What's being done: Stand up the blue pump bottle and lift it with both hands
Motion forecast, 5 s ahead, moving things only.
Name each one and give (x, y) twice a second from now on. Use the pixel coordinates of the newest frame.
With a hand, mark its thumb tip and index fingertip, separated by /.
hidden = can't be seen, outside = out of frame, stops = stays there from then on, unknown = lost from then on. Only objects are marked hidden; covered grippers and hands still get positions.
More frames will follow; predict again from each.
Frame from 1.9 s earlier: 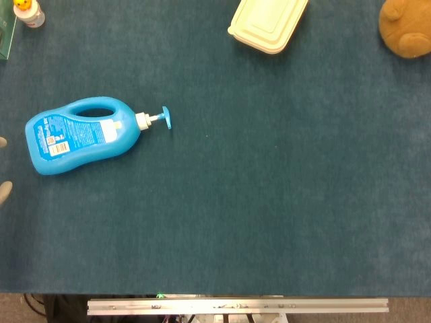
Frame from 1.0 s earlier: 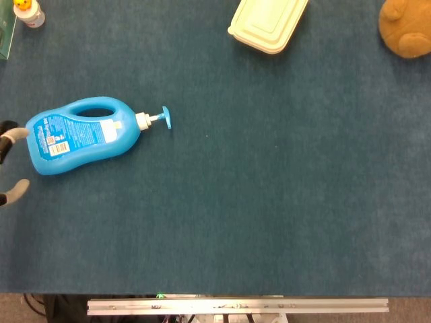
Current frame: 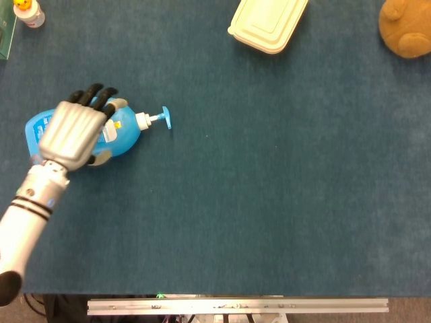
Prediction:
blue pump bottle: (86, 134) (86, 134) (86, 133) (85, 131) (85, 125) (85, 123) (85, 122) (85, 122) (85, 122) (85, 121) (92, 122)
left robot hand: (109, 153)/(125, 104) (135, 161)/(152, 112) (94, 161)/(111, 111) (66, 158)/(83, 106) (67, 151)/(82, 99) (102, 160)/(116, 118) (131, 159)/(143, 128) (140, 152)/(151, 126) (141, 153)/(150, 131) (142, 149)/(149, 131) (146, 145)/(152, 127)

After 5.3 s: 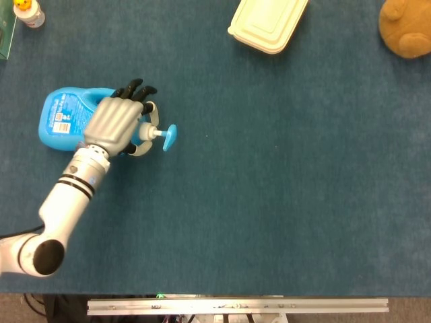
blue pump bottle: (96, 122) (110, 121) (121, 118) (119, 116) (120, 116) (112, 120) (109, 122) stops
left robot hand: (149, 143)/(154, 124) (148, 126)/(150, 106) (143, 104)/(141, 86) (126, 100)/(122, 80) (99, 106)/(98, 88) (97, 110)/(103, 87) (97, 112)/(106, 80) (95, 114)/(104, 75) (92, 116)/(101, 70) (78, 124)/(79, 60) (57, 132)/(52, 65)

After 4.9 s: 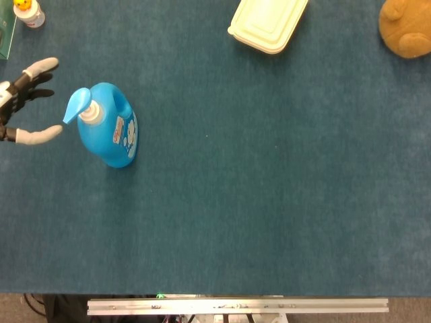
blue pump bottle: (106, 123) (106, 123) (106, 123) (106, 123) (106, 123) (106, 123) (106, 123) (112, 122) (122, 118) (118, 110) (107, 111)
left robot hand: (60, 128)/(56, 62) (49, 142)/(39, 75) (63, 156)/(48, 89) (87, 158)/(67, 94) (96, 156)/(69, 92) (108, 161)/(75, 96) (117, 151)/(81, 88) (124, 145)/(95, 86) (127, 140)/(109, 88) (119, 132)/(105, 78) (105, 134)/(95, 79)

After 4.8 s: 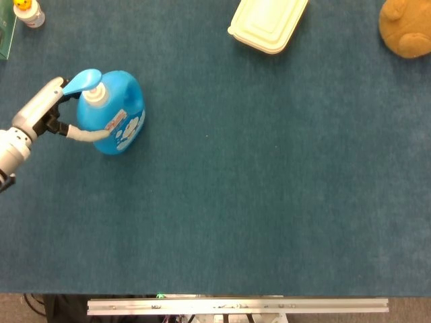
blue pump bottle: (110, 110) (101, 112) (93, 100) (94, 101) (95, 101) (95, 102) (95, 102) (97, 103) (104, 99) (120, 100) (142, 116)
left robot hand: (108, 133)/(96, 78) (98, 138)/(94, 80) (85, 131)/(83, 61) (70, 129)/(58, 63) (62, 129)/(38, 65) (73, 137)/(40, 77) (87, 134)/(58, 84) (94, 127)/(70, 90) (99, 118)/(75, 84) (110, 120)/(90, 80) (130, 139)/(114, 95)

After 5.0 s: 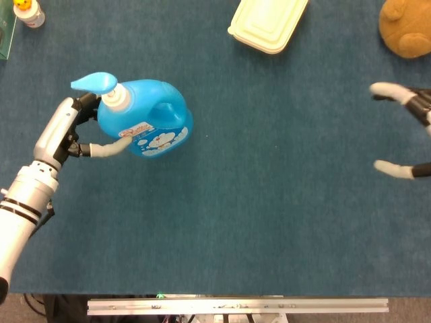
blue pump bottle: (142, 116) (152, 126) (164, 134) (171, 136) (171, 141) (179, 146) (185, 148) (187, 148) (187, 148) (187, 148) (190, 146)
left robot hand: (130, 139)/(114, 95) (139, 152)/(123, 108) (151, 158)/(138, 116) (157, 161)/(144, 118) (157, 165)/(144, 121) (164, 171)/(152, 126) (169, 171)/(158, 127) (171, 171)/(161, 126) (170, 169)/(161, 123) (169, 167)/(159, 119) (164, 166)/(152, 108)
right robot hand: (376, 164)/(372, 89) (328, 147)/(318, 95) (288, 140)/(278, 106) (246, 140)/(235, 111) (232, 140)/(220, 104) (220, 145)/(207, 106) (208, 149)/(194, 112) (202, 150)/(186, 115) (202, 146)/(183, 115) (204, 143)/(184, 113) (206, 138)/(187, 110)

